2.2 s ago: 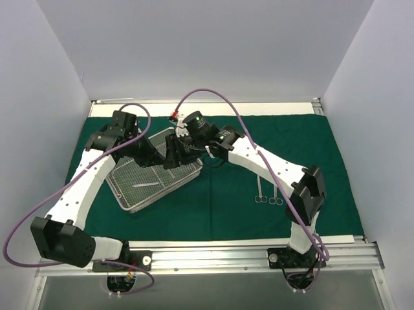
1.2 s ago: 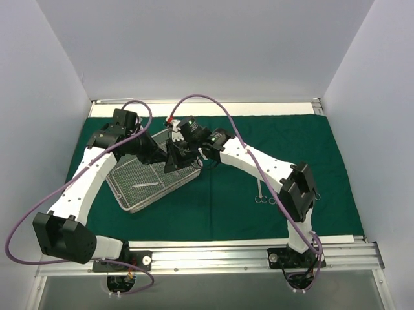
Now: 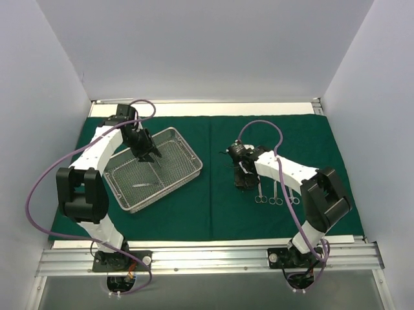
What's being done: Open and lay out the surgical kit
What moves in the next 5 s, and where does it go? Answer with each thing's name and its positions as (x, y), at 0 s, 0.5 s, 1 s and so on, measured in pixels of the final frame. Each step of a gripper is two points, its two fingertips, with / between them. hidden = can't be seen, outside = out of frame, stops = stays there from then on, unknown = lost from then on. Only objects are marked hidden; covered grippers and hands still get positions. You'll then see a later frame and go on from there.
left gripper: (154, 162)/(162, 156) (153, 163)/(161, 158) (151, 159)/(159, 155) (151, 157)/(157, 154) (161, 156)/(163, 155) (179, 154)/(181, 153) (159, 154)/(170, 152) (147, 153)/(157, 151) (145, 155)/(155, 152) (148, 157)/(156, 154) (150, 159)/(157, 157)
right gripper: (243, 188)/(245, 188) (243, 191)/(245, 191) (239, 191)/(248, 190) (234, 183)/(251, 183) (221, 171)/(239, 171) (195, 165)/(209, 165) (214, 164)/(230, 164) (228, 172)/(248, 172) (228, 175)/(248, 174) (229, 174)/(249, 173) (232, 175)/(253, 173)

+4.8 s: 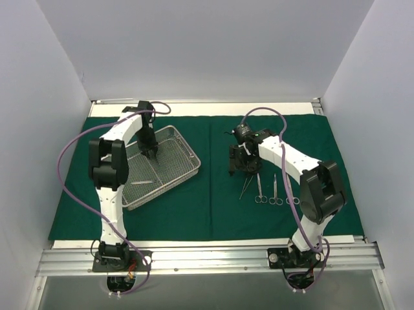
narrow steel tweezers: (155, 156) (155, 156) (155, 156) (155, 156) (155, 156) (166, 158) (197, 143) (202, 143) (206, 146) (221, 160) (237, 178)
left gripper: (149, 158)/(157, 156) (150, 160)/(157, 158) (150, 158)/(157, 156) (153, 158)/(158, 156) (154, 156)/(156, 155) (168, 162)/(170, 161) (197, 145)/(198, 142) (202, 144)/(203, 141) (203, 145)/(205, 142) (171, 151)/(181, 140) (137, 165)/(157, 158)
right gripper: (231, 175)/(251, 174) (235, 175)/(255, 173) (237, 173)/(258, 172) (238, 172)/(258, 172) (238, 172)/(258, 171) (226, 161)/(240, 161) (197, 157)/(202, 160) (198, 154)/(202, 156) (200, 157)/(202, 157) (216, 169)/(218, 170) (235, 185)/(237, 185)

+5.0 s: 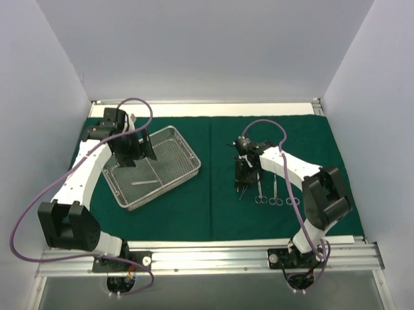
narrow steel tweezers: (238, 179) (235, 184) stops
flat steel scalpel handle: (144, 182) (144, 182) (144, 182) (144, 182) (144, 182) (144, 181) (146, 174) (147, 172) (148, 160) (170, 149) (189, 144)
left gripper: (135, 166)/(156, 160) (129, 172)/(151, 164) (126, 172)/(148, 164) (129, 177)/(150, 169) (136, 185)/(154, 174) (141, 186)/(154, 175) (144, 177)/(149, 174) (145, 172)/(147, 171) (145, 160)/(147, 158) (168, 149)/(170, 147) (187, 145)/(189, 143)
right gripper: (236, 186)/(239, 186) (233, 190)/(236, 190) (229, 192)/(239, 191) (227, 180)/(246, 178) (237, 167)/(255, 165) (239, 166)/(257, 165) (241, 165)/(259, 163) (240, 164)/(258, 163) (235, 159)/(250, 159) (213, 151)/(225, 152) (199, 152)/(209, 154)

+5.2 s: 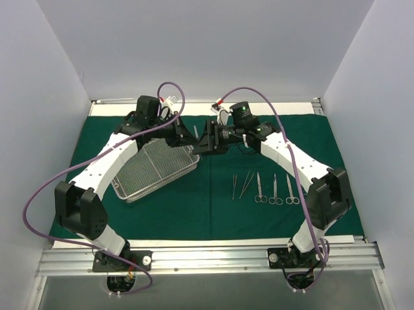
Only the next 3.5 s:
flat steel scalpel handle: (197, 142) (201, 146) (202, 149) (213, 173) (218, 180) (222, 187) stops
left gripper: (196, 143)/(197, 141) (199, 147)/(200, 144) (199, 150)/(203, 143) (175, 156)/(185, 151) (171, 162)/(181, 156) (168, 167)/(178, 161) (166, 170)/(180, 163) (165, 183)/(180, 174)
right gripper: (192, 153)/(202, 154) (195, 152)/(201, 153) (199, 154)/(202, 154) (211, 178)/(213, 178) (216, 184)/(219, 185) (220, 190)/(224, 190) (214, 185)/(230, 184) (218, 189)/(239, 190)

